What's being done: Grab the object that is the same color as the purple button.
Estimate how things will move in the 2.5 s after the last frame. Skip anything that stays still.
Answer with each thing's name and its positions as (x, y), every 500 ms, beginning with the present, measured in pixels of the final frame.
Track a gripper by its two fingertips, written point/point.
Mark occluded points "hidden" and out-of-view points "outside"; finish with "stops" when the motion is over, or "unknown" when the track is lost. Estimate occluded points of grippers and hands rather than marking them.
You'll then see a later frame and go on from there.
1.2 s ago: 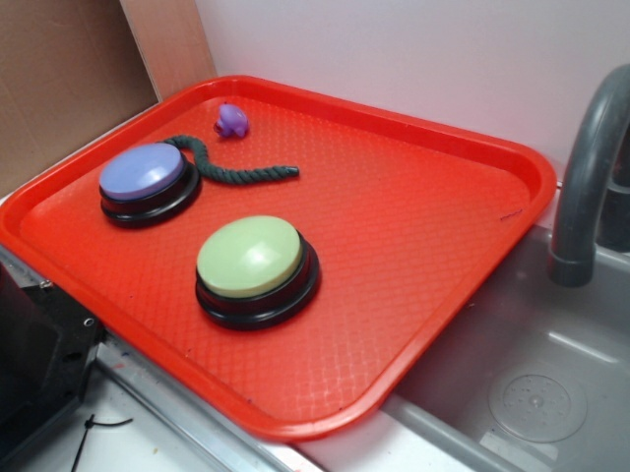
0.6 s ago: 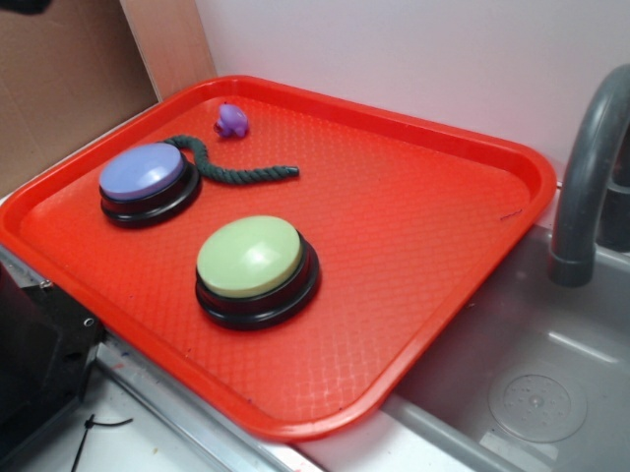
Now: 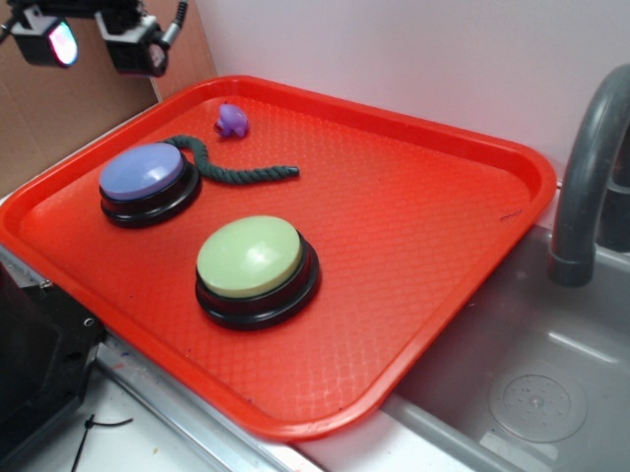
small purple toy: (231, 121) (231, 121) (231, 121) (228, 120) (218, 114) (209, 108)
robot's right gripper: (70, 69)/(144, 75) (151, 100)/(218, 99) (185, 120)/(247, 115) (206, 129)/(252, 122) (207, 126)/(240, 122) (197, 101)/(232, 103)

